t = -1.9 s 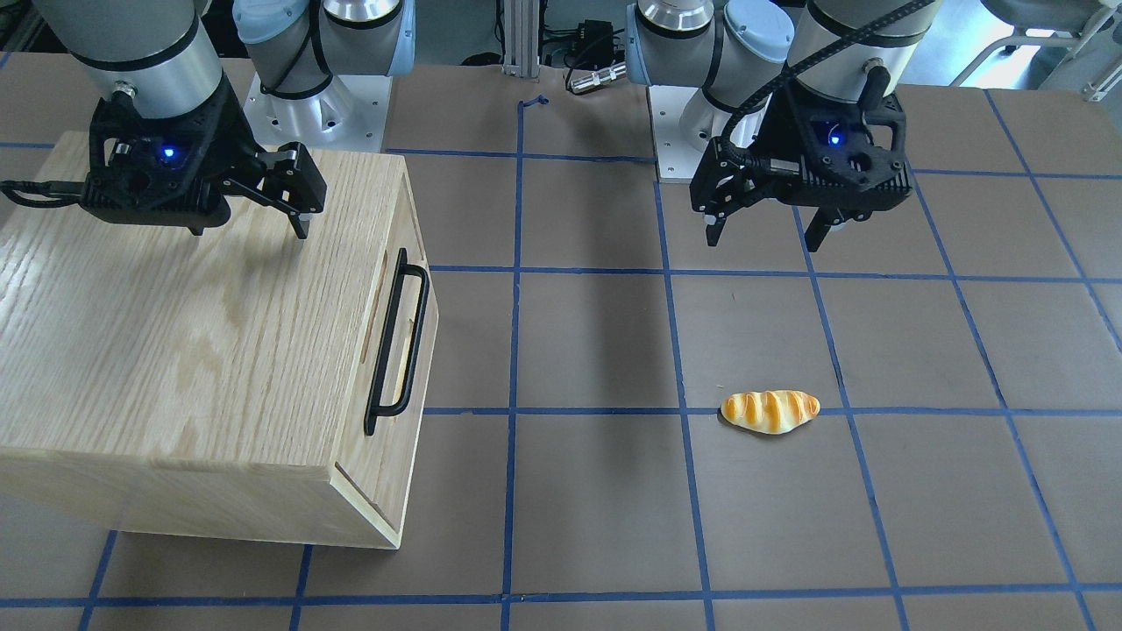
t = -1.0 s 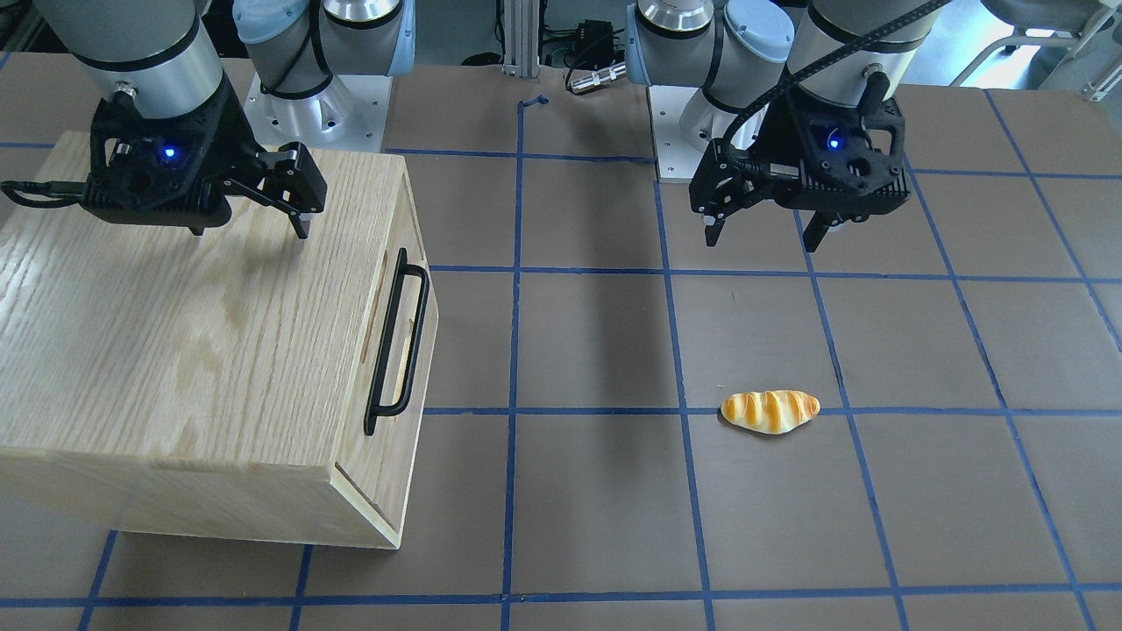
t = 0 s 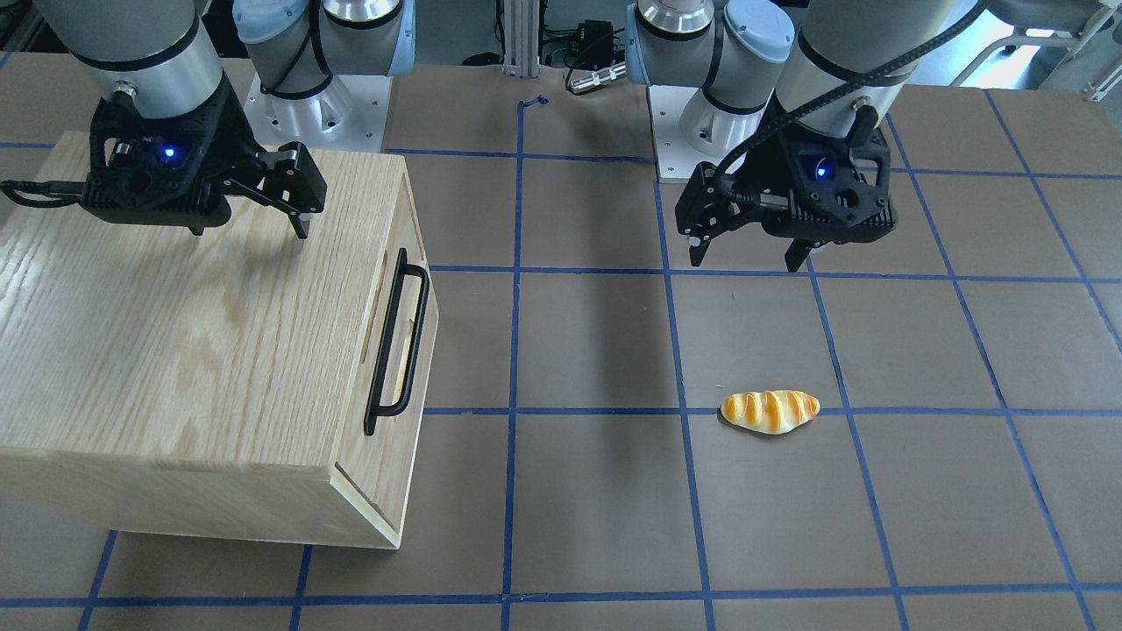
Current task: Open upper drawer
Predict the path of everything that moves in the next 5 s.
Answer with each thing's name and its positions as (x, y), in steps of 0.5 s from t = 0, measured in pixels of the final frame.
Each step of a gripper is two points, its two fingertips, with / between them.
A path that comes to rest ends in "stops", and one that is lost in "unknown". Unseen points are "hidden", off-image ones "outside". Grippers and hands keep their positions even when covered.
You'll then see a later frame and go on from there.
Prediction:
wooden drawer with black handle: (260, 347) (260, 347) (260, 347) (260, 347) (260, 347) (260, 347) (260, 347) (261, 347) (264, 347) (272, 347) (296, 347)
robot's left gripper: (785, 264)/(698, 260) (677, 320)/(594, 312) (569, 337)/(487, 331) (517, 330)/(436, 321) (495, 333)/(415, 322) (490, 339)/(410, 328) (487, 338)/(408, 327) (487, 344)/(410, 333) (492, 345)/(415, 331) (507, 350)/(429, 335) (546, 367)/(468, 351)

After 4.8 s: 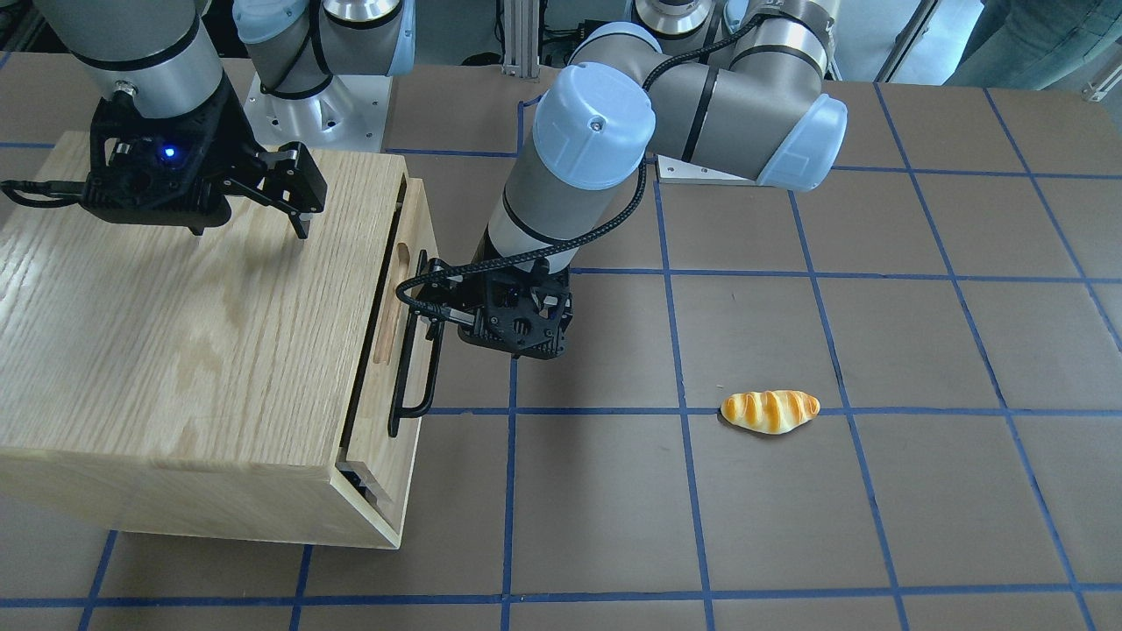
wooden drawer with black handle: (279, 347) (314, 347) (346, 347) (371, 348) (407, 349) (427, 350) (443, 351) stops
robot's left gripper: (526, 358)/(447, 343) (556, 370)/(478, 354) (575, 372)/(500, 358) (604, 370)/(529, 356) (633, 365)/(558, 353) (653, 362)/(579, 352) (675, 353)/(600, 345) (773, 299)/(693, 299) (876, 218)/(786, 223) (880, 208)/(789, 213) (861, 213)/(769, 216)

